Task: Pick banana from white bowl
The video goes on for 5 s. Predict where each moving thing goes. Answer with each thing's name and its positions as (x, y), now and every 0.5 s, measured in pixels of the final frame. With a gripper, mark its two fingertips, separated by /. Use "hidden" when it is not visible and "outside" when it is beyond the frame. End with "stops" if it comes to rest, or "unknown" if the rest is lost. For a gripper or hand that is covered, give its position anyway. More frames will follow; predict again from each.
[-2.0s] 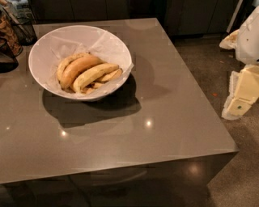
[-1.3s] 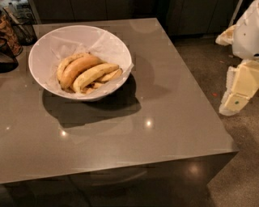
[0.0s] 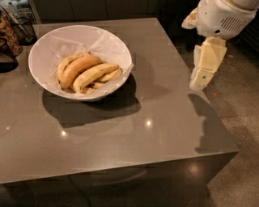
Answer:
robot gripper: (195, 88)/(183, 25) (184, 77)/(170, 18) (175, 72)/(161, 14) (167, 68)/(154, 12) (158, 64)/(146, 12) (148, 64)/(134, 14) (142, 65)/(127, 15) (139, 67)/(125, 17) (136, 68)/(122, 19) (133, 66)/(121, 24) (127, 59)/(118, 31)

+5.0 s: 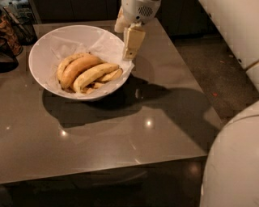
robot gripper: (127, 59)/(118, 31) (122, 59)/(112, 31) (120, 64)/(110, 38) (118, 71)/(109, 46) (117, 75)/(108, 52) (114, 73)/(105, 52) (112, 70)/(103, 53) (109, 71)/(100, 54) (106, 72)/(97, 55) (105, 73)/(96, 56) (105, 75)/(96, 59)

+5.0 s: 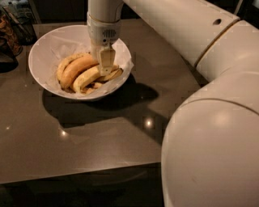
robot gripper: (105, 75)/(96, 59) (105, 77)/(96, 60) (104, 78)/(96, 62) (104, 78)/(96, 63) (104, 79)/(96, 64) (104, 80)/(96, 64) (103, 80)/(96, 65) (102, 77)/(97, 66) stops

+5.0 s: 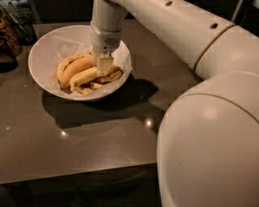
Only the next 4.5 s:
yellow banana: (91, 74) (95, 73) (96, 73) (90, 66) (90, 64) (88, 61) (88, 56) (90, 56) (89, 57) (91, 65)
robot gripper: (101, 76)/(97, 66) (105, 72)/(100, 63) (106, 70)/(100, 61) (97, 58)/(91, 48) (96, 56)/(89, 46) (95, 51)/(87, 41) (96, 46)/(88, 34) (100, 46)/(92, 33) (101, 47)/(93, 32) (104, 56)/(97, 41)

